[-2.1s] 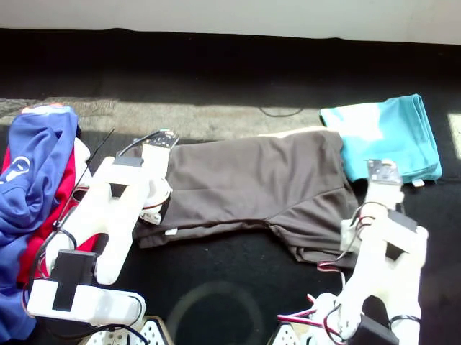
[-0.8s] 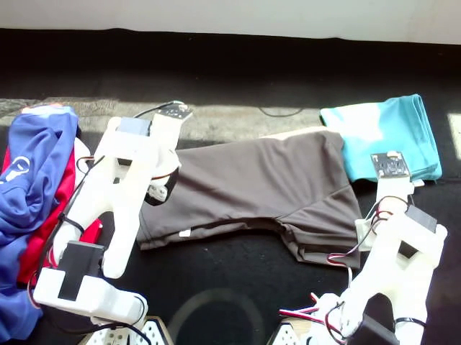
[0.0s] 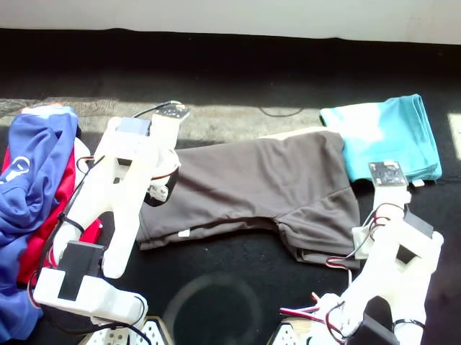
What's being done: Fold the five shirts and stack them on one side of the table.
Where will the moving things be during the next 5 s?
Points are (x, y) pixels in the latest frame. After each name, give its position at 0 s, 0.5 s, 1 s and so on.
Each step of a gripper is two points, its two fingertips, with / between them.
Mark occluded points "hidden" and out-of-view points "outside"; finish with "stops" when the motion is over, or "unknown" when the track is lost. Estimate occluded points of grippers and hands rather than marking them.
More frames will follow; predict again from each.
dark gray shirt: (251, 193) (251, 193) (251, 193) (251, 193) (250, 192) (248, 190) (238, 183) stops
left gripper: (154, 204)/(143, 200) (153, 199)/(142, 195) (125, 193)/(114, 191) (125, 198)/(114, 197) (125, 202)/(114, 201) (125, 210)/(114, 208) (127, 215)/(116, 213) (127, 211)/(115, 209) stops
right gripper: (355, 257)/(364, 259) (345, 248)/(359, 244) (330, 268)/(341, 253) (328, 267)/(335, 255) (329, 257)/(333, 252) (330, 239)/(334, 235) (325, 193)/(330, 189) (308, 165)/(313, 162) (314, 142)/(320, 140) (303, 147)/(321, 142) (277, 173)/(295, 166)

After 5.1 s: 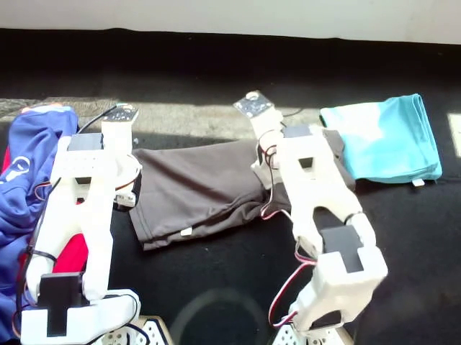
dark gray shirt: (236, 181) (236, 181) (236, 181) (236, 181) (229, 180) (220, 177) (250, 173) (269, 171) (272, 173) stops
left gripper: (128, 209)/(116, 207) (143, 202)/(115, 201) (145, 201)/(122, 199) (147, 201)/(130, 196) (135, 190)/(128, 188) (133, 171)/(127, 170) (222, 159)/(217, 156) (282, 163)/(277, 159) (295, 164)/(286, 158) (277, 156)/(261, 147) (257, 163)/(241, 156)
right gripper: (272, 178)/(290, 170) (274, 170)/(291, 164) (308, 183)/(324, 181) (341, 196)/(357, 198) (347, 237)/(362, 240) (337, 268)/(350, 271) stops

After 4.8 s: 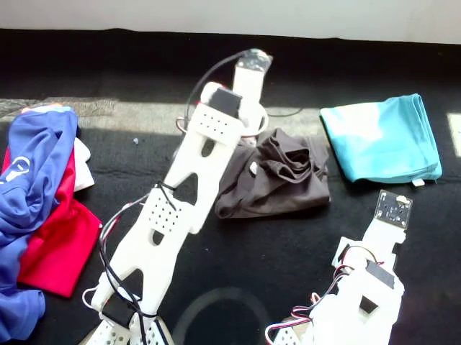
left gripper: (241, 152)/(225, 145) (281, 180)/(267, 171) (293, 180)/(280, 170) (284, 190)/(279, 185) (306, 213)/(302, 208) (297, 211)/(292, 206) (300, 199)/(287, 189) (267, 173)/(254, 165) (293, 158)/(288, 155) (300, 144)/(293, 140) (297, 162)/(287, 156)

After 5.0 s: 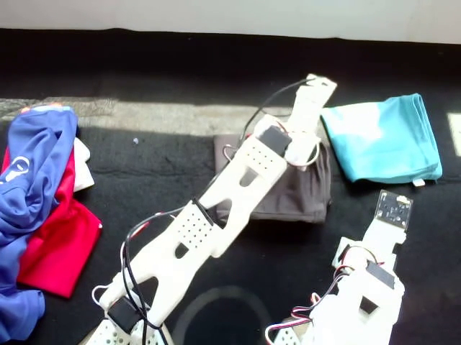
dark gray shirt: (273, 177) (273, 177) (273, 177) (273, 177) (273, 177) (276, 171) (284, 158) (301, 144) (358, 130) (392, 125) (391, 131)
left gripper: (297, 162)/(287, 156) (313, 167)/(303, 160) (304, 152)/(293, 145) (254, 140)/(242, 134) (187, 162)/(175, 159) (141, 182)/(129, 181) (134, 188)/(122, 187) (128, 193)/(115, 192) (124, 194)/(112, 193) stops
right gripper: (339, 267)/(350, 272) (339, 267)/(350, 272) (344, 267)/(356, 272) (331, 218)/(348, 221) (313, 189)/(336, 192) (304, 168)/(327, 171) (311, 152)/(325, 154) (328, 136)/(334, 138) (386, 125)/(391, 126) (417, 120)/(423, 121) (417, 118)/(423, 119)

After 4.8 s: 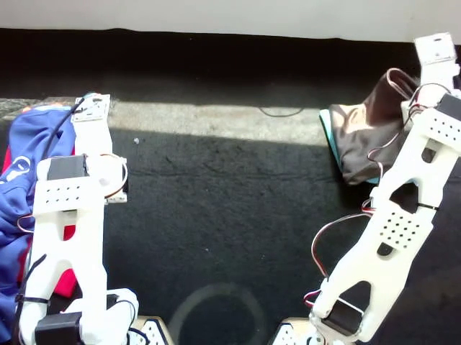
blue shirt with white print: (27, 208) (27, 208) (27, 208) (27, 208) (27, 208) (27, 208) (27, 208) (27, 208) (27, 208) (40, 202) (72, 184)
left gripper: (122, 196)/(110, 195) (122, 197)/(110, 196) (122, 197)/(110, 196) (111, 198)/(100, 199) (102, 201)/(91, 202) (101, 205)/(90, 206) (102, 210)/(91, 211) outside outside outside outside
right gripper: (413, 123)/(419, 124) (422, 110)/(428, 112) (423, 124)/(435, 128) (408, 126)/(422, 131) (423, 166)/(435, 171) (397, 159)/(410, 164) (360, 138)/(373, 141) (344, 148)/(358, 151) (334, 182)/(348, 182) (329, 223)/(343, 222) (332, 241)/(346, 241)

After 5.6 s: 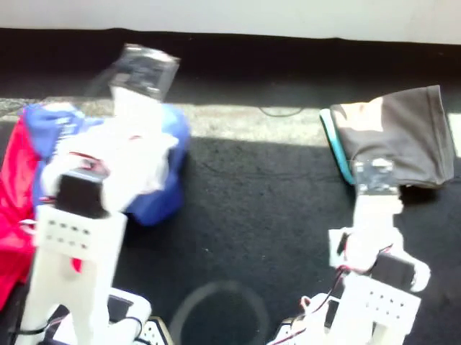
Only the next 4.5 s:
blue shirt with white print: (109, 164) (170, 176) (206, 183) (206, 181) (213, 176) (220, 174) (220, 174) (220, 174) (222, 173) (228, 168)
left gripper: (138, 185)/(132, 182) (168, 182)/(153, 176) (160, 193)/(142, 188) (123, 213)/(109, 214) (125, 215)/(112, 216) (125, 215)/(112, 216) (125, 215)/(111, 216) (124, 215)/(111, 216) (123, 215)/(110, 216) (143, 223)/(130, 221)
right gripper: (336, 263)/(349, 265) (337, 255)/(351, 256) (313, 251)/(329, 249) (273, 237)/(287, 231) (292, 187)/(299, 185) (299, 164)/(313, 162) (252, 220)/(269, 215) (252, 228)/(261, 224) (276, 214)/(282, 212) (331, 176)/(337, 176)

